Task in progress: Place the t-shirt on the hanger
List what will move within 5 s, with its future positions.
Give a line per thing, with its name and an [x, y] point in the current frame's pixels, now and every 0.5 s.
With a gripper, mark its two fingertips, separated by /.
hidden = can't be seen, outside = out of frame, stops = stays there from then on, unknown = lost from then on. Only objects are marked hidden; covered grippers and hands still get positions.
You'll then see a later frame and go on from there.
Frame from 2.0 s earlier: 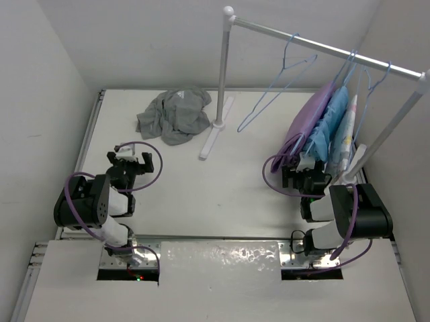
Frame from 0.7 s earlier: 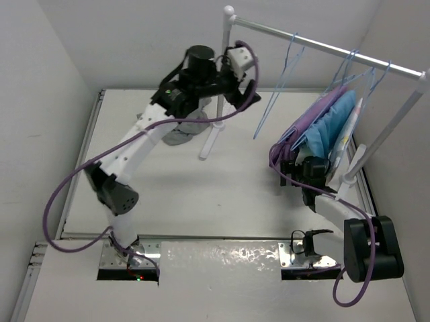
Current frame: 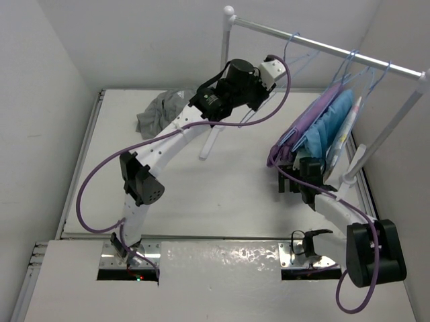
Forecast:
blue wire hanger: [280, 84] [280, 79] [265, 65] [235, 88] [204, 121] [193, 141] [192, 153] [196, 162] [199, 165] [199, 171] [203, 170]
robot's left gripper: [265, 92]/[269, 97] [259, 87]/[260, 89] [243, 68]/[245, 70] [209, 93]/[210, 94] [179, 119]/[181, 121] [181, 144]/[182, 146] [179, 155]/[180, 157] [185, 164]/[185, 166] [188, 171]/[188, 173] [188, 168]/[189, 170] [194, 174]/[194, 176]
robot's right gripper: [280, 183]/[303, 181] [274, 192]/[296, 188] [263, 197]/[283, 190] [254, 208]/[272, 196] [245, 213]/[255, 196] [228, 233]/[231, 207] [220, 187]/[232, 160] [219, 166]/[230, 140] [219, 181]/[224, 156] [219, 173]/[221, 160] [218, 175]/[221, 157]

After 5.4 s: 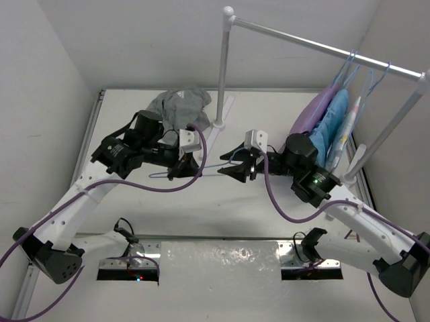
blue wire hanger: [207, 168] [210, 161] [212, 155] [214, 160] [217, 164] [224, 162] [230, 160] [232, 159] [234, 160] [236, 161] [241, 160]
robot's left gripper: [203, 174]/[203, 175] [206, 167]/[206, 168] [199, 152]/[200, 154] [197, 148]/[198, 150] [201, 157]/[201, 159] [205, 153]/[205, 158] [203, 131]/[211, 160] [186, 108]/[204, 130] [158, 104]/[171, 106] [161, 106]/[162, 106] [155, 90]/[156, 90]
robot's right gripper: [217, 170]/[219, 159] [215, 165]/[218, 153] [225, 179]/[235, 156] [230, 183]/[238, 160] [226, 177]/[226, 170] [226, 172]/[227, 171] [230, 164]/[231, 163] [235, 163]/[236, 162] [240, 165]/[240, 164] [243, 167]/[243, 166] [248, 165]/[248, 165]

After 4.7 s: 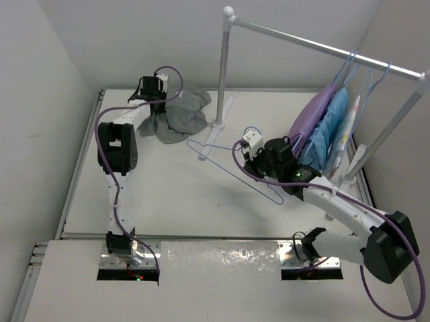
blue wire hanger: [237, 162] [243, 157] [247, 148] [251, 150] [256, 154] [260, 156] [263, 160] [263, 164] [262, 168] [260, 167] [257, 167]
grey t-shirt: [175, 115] [163, 113] [141, 135] [175, 183] [175, 189] [175, 189] [175, 189] [175, 188] stops
robot's left gripper: [160, 108]/[161, 108] [146, 73]/[148, 74] [145, 75]/[147, 77] [175, 123]/[175, 125] [202, 160]/[203, 161] [211, 136]/[214, 158] [213, 155]/[218, 165] [210, 165]/[212, 169] [207, 151]/[208, 152] [193, 147]/[194, 148] [164, 142]/[166, 150]
robot's right gripper: [244, 167]/[244, 167] [251, 162]/[251, 161] [257, 152]/[257, 151] [259, 155]/[260, 154] [267, 157]/[268, 157] [271, 160]/[271, 160] [271, 162]/[271, 162] [273, 165]/[274, 164] [271, 170]/[272, 170] [266, 168]/[266, 168] [262, 169]/[263, 169]

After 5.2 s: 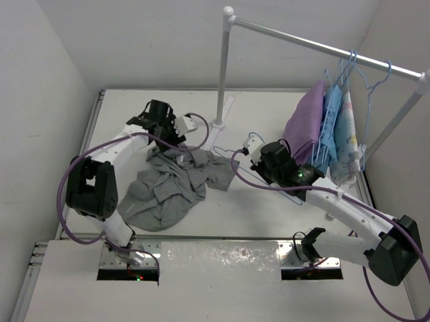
blue wire hanger: [256, 167] [255, 167] [253, 166] [247, 163] [226, 153] [207, 145] [205, 142] [206, 141] [207, 142] [209, 145] [213, 153]
robot's left gripper: [164, 135]/[169, 146] [144, 140]/[152, 144] [149, 146]/[155, 148] [149, 159]/[150, 159] [154, 132]/[155, 133] [155, 134]/[156, 135] [154, 131]/[155, 132] [156, 121]/[157, 123] [154, 120]/[155, 121] [159, 124]/[160, 125] [164, 126]/[165, 128]
robot's right gripper: [264, 169]/[264, 168] [263, 167]/[263, 167] [263, 169]/[263, 168] [261, 167]/[261, 167] [231, 153]/[231, 152] [218, 144]/[218, 144] [216, 139]/[216, 138] [217, 131]/[217, 130] [218, 134]/[218, 133] [219, 129]/[219, 128] [216, 132]/[216, 131]

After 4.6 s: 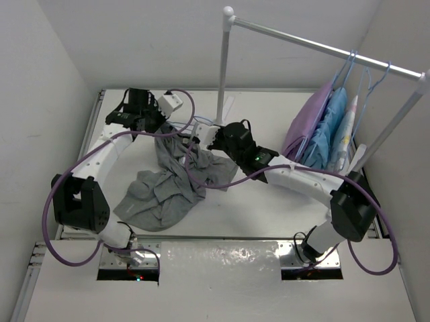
blue wire hanger: [211, 144] [213, 155] [215, 164] [217, 169] [220, 166] [223, 164] [225, 165] [225, 165] [224, 164] [224, 164] [219, 167]
robot's left gripper: [159, 124]/[160, 125] [164, 127]/[165, 128] [187, 131]/[188, 133] [189, 140]/[190, 150] [159, 108]/[176, 129] [190, 170]/[193, 187] [187, 166]/[193, 183] [183, 158]/[191, 178] [180, 179]/[181, 181] [164, 137]/[165, 138] [127, 131]/[141, 139]
robot's right gripper: [219, 127]/[219, 127] [214, 134]/[215, 133] [213, 147]/[213, 146] [215, 161]/[216, 160] [225, 160]/[226, 159] [225, 160]/[226, 160] [228, 162]/[228, 161] [227, 160]/[227, 160] [227, 160]/[227, 160] [228, 159]/[228, 159] [222, 163]/[222, 162]

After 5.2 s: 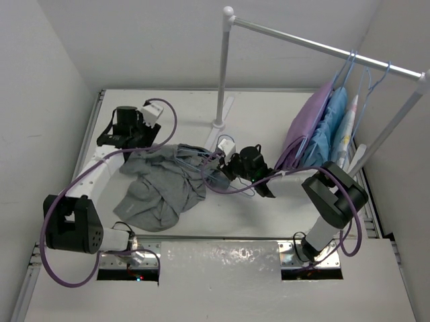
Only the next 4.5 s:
blue wire hanger: [215, 169] [214, 169] [212, 168] [209, 160] [206, 160] [199, 165] [196, 158] [191, 145] [184, 132] [180, 124]
robot's left gripper: [138, 132]/[150, 139] [178, 140]/[187, 147] [180, 144]/[181, 145] [196, 138]/[196, 139] [198, 141]/[202, 149] [151, 121]/[160, 136] [180, 145]/[181, 157] [171, 145]/[171, 146] [165, 141]/[166, 143] [163, 134]/[165, 135]
robot's right gripper: [218, 166]/[218, 165] [216, 170]/[217, 169] [216, 168]/[216, 167] [211, 153]/[211, 153] [209, 155]/[209, 154] [205, 161]/[206, 161] [204, 160]/[205, 160] [202, 157]/[209, 147] [208, 150]/[226, 138] [205, 149]/[217, 144]

